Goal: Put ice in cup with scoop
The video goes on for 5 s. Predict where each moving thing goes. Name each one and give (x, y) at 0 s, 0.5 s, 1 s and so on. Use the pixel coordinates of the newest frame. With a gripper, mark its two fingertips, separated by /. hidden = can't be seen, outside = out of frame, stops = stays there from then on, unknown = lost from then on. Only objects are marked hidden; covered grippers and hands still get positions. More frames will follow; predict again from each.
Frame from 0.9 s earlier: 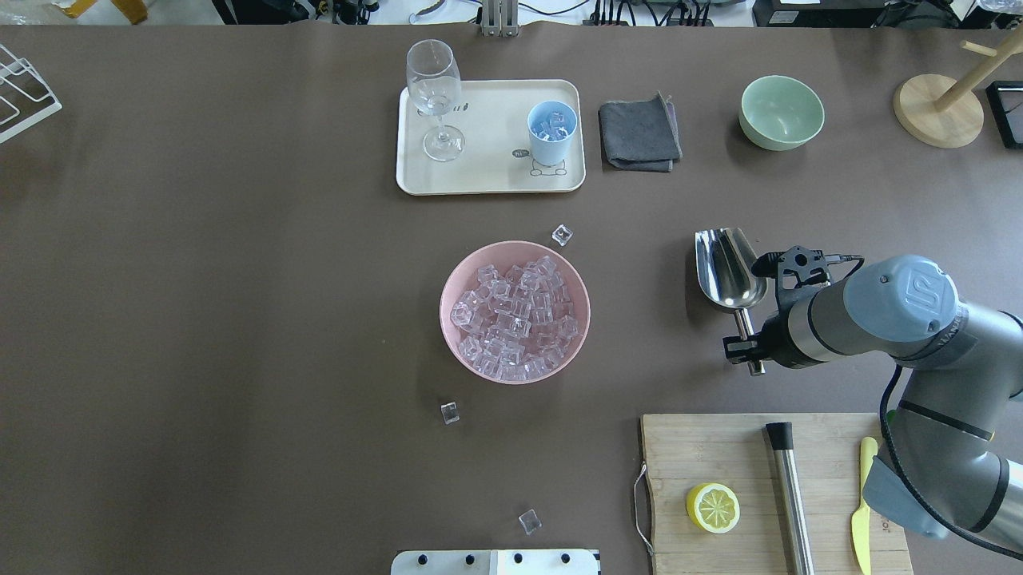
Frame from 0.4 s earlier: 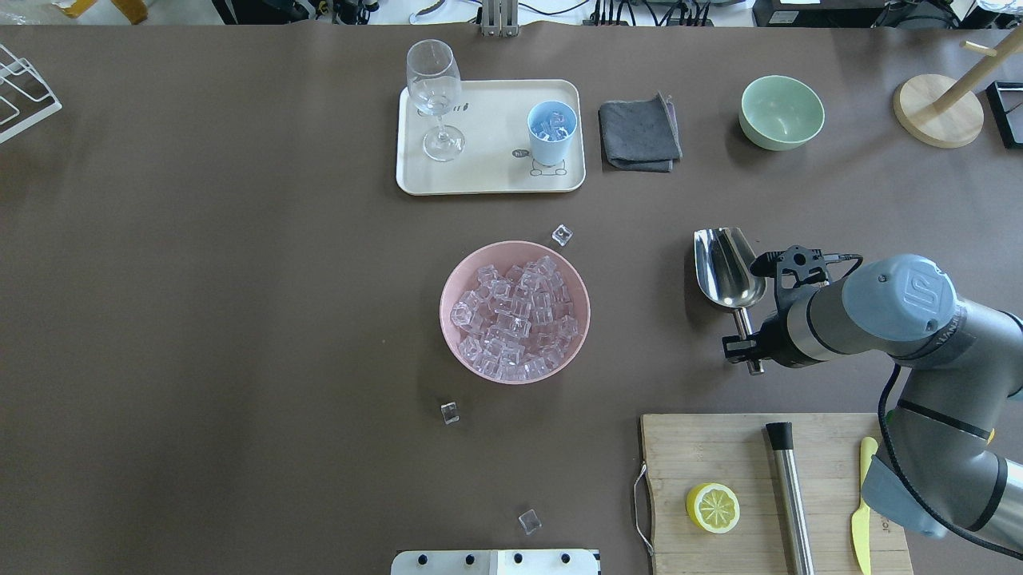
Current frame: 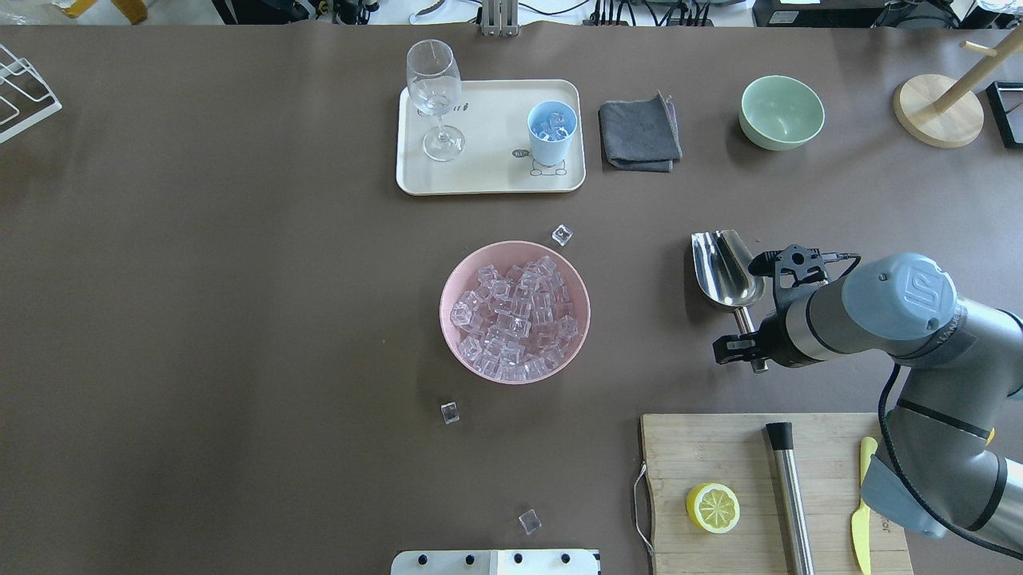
robot's right gripper: (729, 355)/(748, 353) (712, 355)/(770, 350) (742, 335)/(805, 326) (835, 302)/(902, 292) (1007, 277)/outside outside outside outside outside stops

